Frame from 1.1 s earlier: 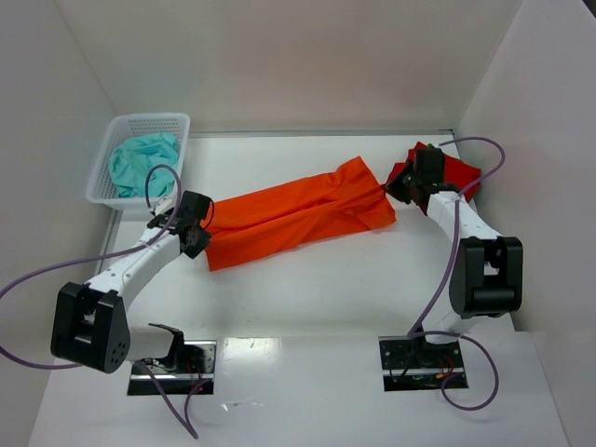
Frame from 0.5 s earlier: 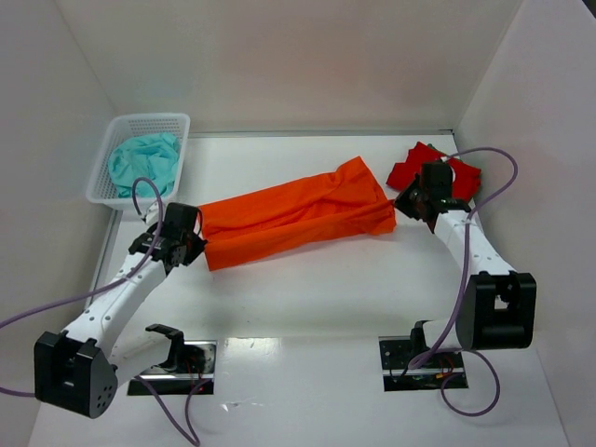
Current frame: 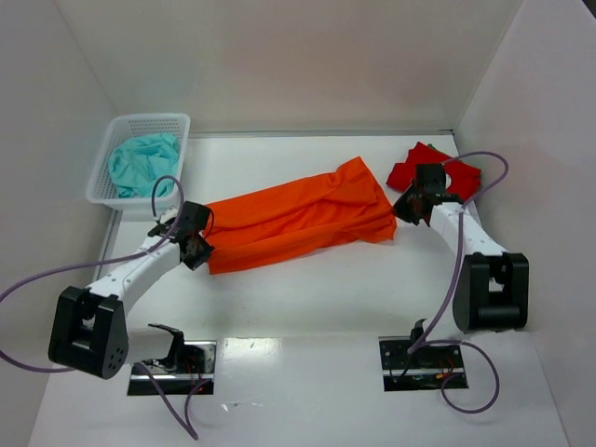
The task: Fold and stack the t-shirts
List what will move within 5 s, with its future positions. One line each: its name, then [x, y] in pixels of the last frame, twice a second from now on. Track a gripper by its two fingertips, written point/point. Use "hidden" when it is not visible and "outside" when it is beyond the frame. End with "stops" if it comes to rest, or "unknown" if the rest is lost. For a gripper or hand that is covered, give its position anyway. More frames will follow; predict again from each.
orange t-shirt: [301, 218] [302, 215] [300, 211] [298, 207] stops
robot's left gripper: [202, 259]/[202, 259] [205, 249]/[205, 249] [204, 243]/[204, 243] [199, 233]/[199, 233] [193, 229]/[201, 224] [200, 213]/[226, 202] [249, 224]/[270, 223] [251, 226]/[273, 226] [251, 232]/[273, 232] [251, 232]/[273, 232] [242, 205]/[269, 208]
robot's right gripper: [396, 213]/[396, 213] [386, 200]/[386, 200] [381, 190]/[381, 190] [375, 185]/[375, 185] [366, 175]/[380, 184] [373, 158]/[384, 165] [354, 198]/[355, 198] [356, 199]/[361, 201] [351, 189]/[356, 191] [344, 171]/[348, 174] [344, 161]/[355, 167]

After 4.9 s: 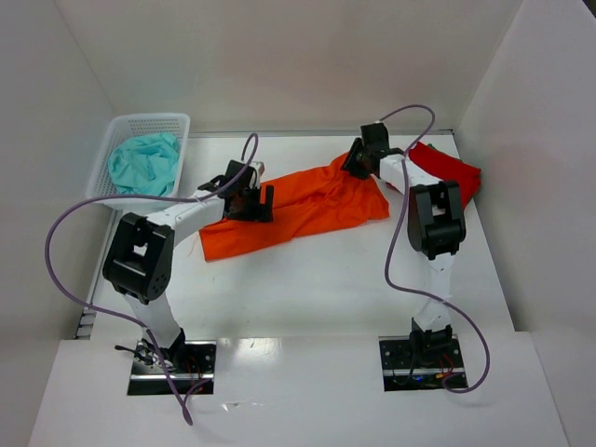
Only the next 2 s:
robot's left gripper: [246, 218]/[271, 220] [230, 192]/[256, 202] [229, 202]/[253, 216] [226, 215]/[248, 229] [227, 216]/[249, 229]
robot's right gripper: [341, 169]/[349, 174] [356, 169]/[356, 169] [341, 196]/[341, 196] [328, 178]/[328, 178] [329, 179]/[333, 182]

